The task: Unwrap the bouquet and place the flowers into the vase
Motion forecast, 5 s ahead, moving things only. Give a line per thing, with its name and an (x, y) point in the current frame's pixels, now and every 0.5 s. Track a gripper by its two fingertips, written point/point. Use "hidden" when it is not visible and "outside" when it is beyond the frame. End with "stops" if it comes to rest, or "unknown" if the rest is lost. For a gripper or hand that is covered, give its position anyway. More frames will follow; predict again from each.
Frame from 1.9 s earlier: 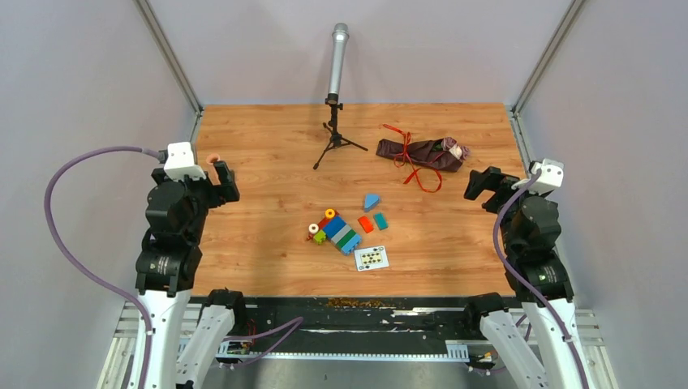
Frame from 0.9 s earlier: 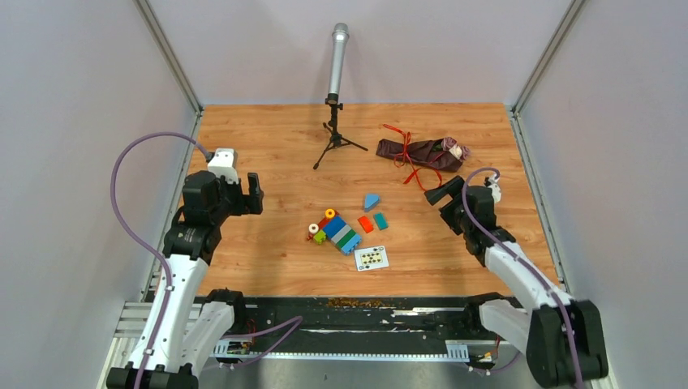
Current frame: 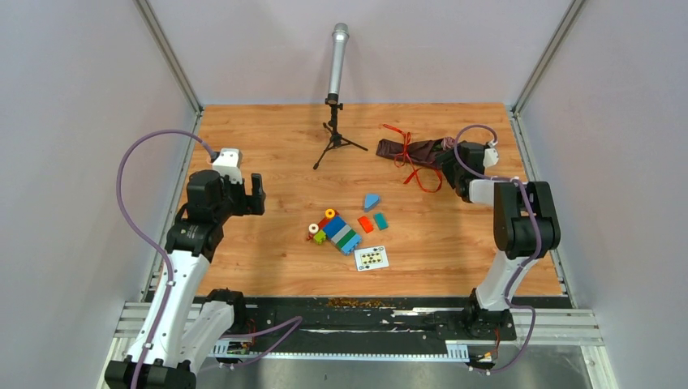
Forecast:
bouquet wrapped in maroon paper: (425, 153) (421, 145) (421, 145) (421, 145) (421, 145) (422, 145) (423, 145) (422, 158) (414, 180) (407, 197) (408, 196)
red ribbon: (413, 160) (413, 159) (413, 159) (413, 159) (413, 159) (412, 158) (412, 159) (414, 167) (408, 190) (403, 207) (408, 207)
robot's left gripper: (232, 192)/(264, 194) (231, 192)/(262, 194) (231, 192)/(262, 194) (231, 192)/(263, 195) (232, 192)/(264, 195) (232, 192)/(264, 195) (233, 192)/(264, 195) (238, 192)/(269, 196) (258, 195)/(285, 203) (308, 199)/(329, 213) (371, 177)/(387, 193)
robot's right gripper: (439, 156)/(448, 171) (454, 151)/(454, 151) (453, 146)/(459, 153) (405, 154)/(413, 168) (402, 152)/(407, 166) (404, 152)/(407, 160) (406, 158)/(406, 158) (412, 175)/(413, 175) (411, 207)/(412, 207) (406, 218)/(415, 222) (422, 194)/(443, 199)

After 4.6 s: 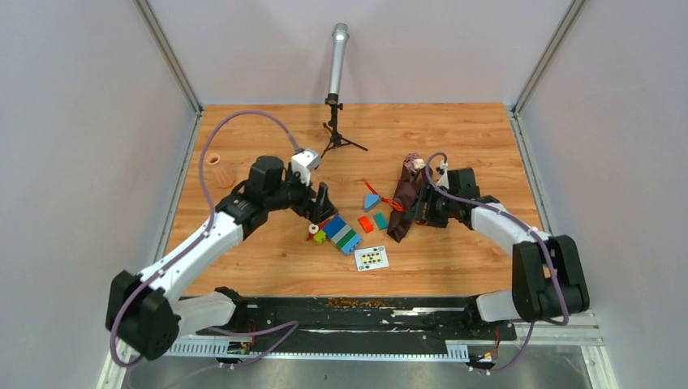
bouquet wrapped in maroon paper: (407, 197) (408, 196) (409, 196) (413, 197) (419, 203) (423, 201) (420, 201) (420, 201) (420, 201) (422, 202) (428, 202)
red ribbon: (403, 207) (409, 207) (415, 207) (421, 207) (427, 212) (428, 213) (429, 213) (429, 214) (429, 214) (431, 214) (440, 210)
robot's left gripper: (318, 195)/(338, 210) (376, 181)/(392, 197) (385, 187)/(403, 197) (403, 193)/(415, 197) (413, 200)/(417, 201) (413, 189)/(428, 195) (397, 189)/(409, 205) (403, 197)/(413, 210) (400, 205)/(411, 216) (404, 211)/(414, 220) (420, 218)/(428, 226)
robot's right gripper: (406, 216)/(419, 221) (423, 194)/(445, 200) (416, 216)/(435, 225) (423, 218)/(442, 229) (436, 218)/(457, 231) (441, 218)/(462, 231) (444, 210)/(462, 224) (442, 210)/(452, 222) (441, 206)/(449, 218) (440, 205)/(445, 214) (445, 196)/(446, 197)

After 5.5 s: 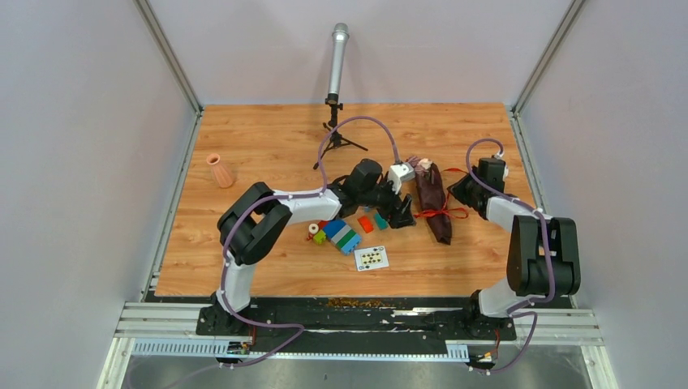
robot's left gripper: (403, 206)/(415, 223) (393, 211)/(404, 225) (405, 208)/(412, 219) (411, 211)/(415, 218) (410, 216)/(416, 225) (412, 219)/(412, 219) (406, 223)/(406, 223) (404, 225)/(404, 225) (400, 223)/(400, 223) (393, 227)/(393, 227) (385, 226)/(385, 226)
robot's right gripper: (450, 188)/(450, 188) (448, 189)/(449, 189) (448, 189)/(449, 189) (448, 189)/(449, 189) (448, 189)/(449, 189) (449, 189)/(449, 189) (449, 189)/(449, 189) (452, 190)/(452, 190) (454, 193)/(455, 193) (458, 194)/(459, 195) (467, 194)/(467, 195)

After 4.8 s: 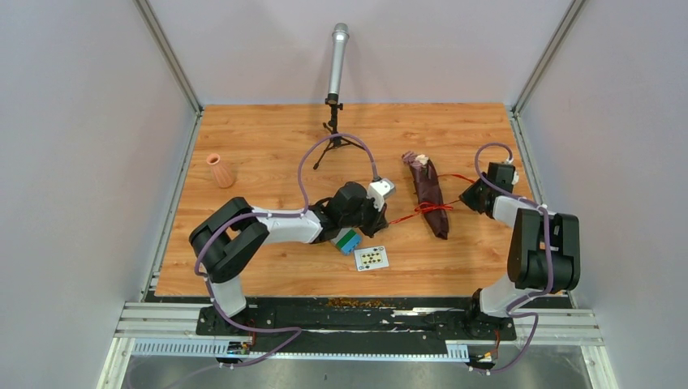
bouquet wrapped in maroon paper: (428, 193) (433, 196) (438, 198) (441, 200) (435, 201) (433, 201) (428, 202) stops
red ribbon: (439, 202) (442, 204) (445, 207) (446, 208) (443, 209) (441, 210) (439, 213) (439, 216) (440, 217) (445, 217) (451, 216)
robot's left gripper: (388, 225)/(388, 225) (381, 225)/(381, 225) (378, 224)/(378, 224) (373, 221)/(373, 221) (363, 219)/(363, 219) (353, 215)/(353, 215) (341, 209)/(341, 209) (331, 204)/(337, 207) (335, 189)/(353, 199) (377, 212)/(390, 222) (385, 220)/(398, 228)
robot's right gripper: (463, 196)/(463, 196) (475, 198)/(475, 198) (489, 201)/(489, 201) (490, 203)/(491, 203) (491, 206)/(491, 206) (498, 209)/(498, 210) (503, 216)/(504, 217) (502, 213)/(512, 224) (485, 197)/(492, 203) (440, 212)/(443, 215) (435, 208)/(437, 211)

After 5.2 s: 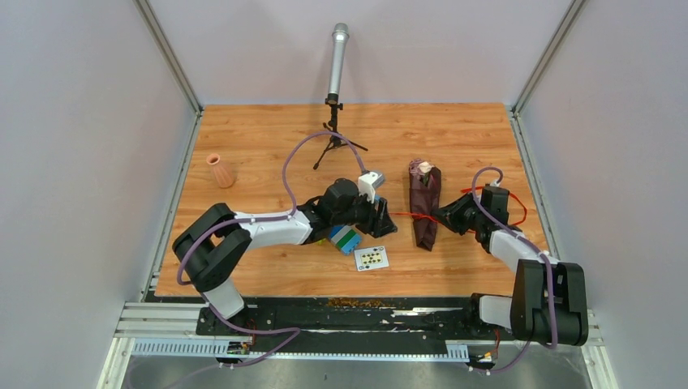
robot's left gripper: (385, 221)/(398, 229) (388, 221)/(401, 229) (397, 225)/(411, 230) (405, 229)/(421, 233) (410, 228)/(425, 230) (415, 228)/(427, 228) (420, 230)/(420, 230) (418, 230)/(418, 230) (415, 229)/(415, 229) (408, 228)/(408, 228) (399, 225)/(399, 225)
robot's right gripper: (434, 211)/(436, 214) (435, 212)/(437, 216) (433, 216)/(434, 219) (429, 216)/(431, 219) (429, 216)/(430, 219) (429, 216)/(431, 219) (427, 218)/(427, 218) (438, 210)/(438, 210) (448, 212)/(448, 213) (471, 220)/(471, 221) (492, 222)/(492, 222)

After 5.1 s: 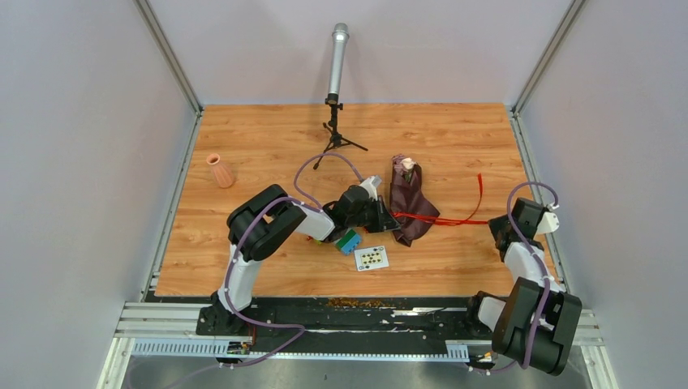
red ribbon: (447, 217) (448, 220) (448, 220) (448, 220) (448, 221) (449, 225) (455, 225) (463, 226) (472, 229) (472, 230) (469, 234)
robot's right gripper: (495, 223)/(495, 223) (472, 194)/(484, 207) (397, 203)/(409, 202) (399, 210)/(408, 208) (402, 215)/(410, 214) (412, 212)/(412, 212) (459, 202)/(460, 202) (493, 209)/(511, 220) (419, 214)/(432, 214) (422, 217)/(429, 217) (416, 177)/(417, 177)

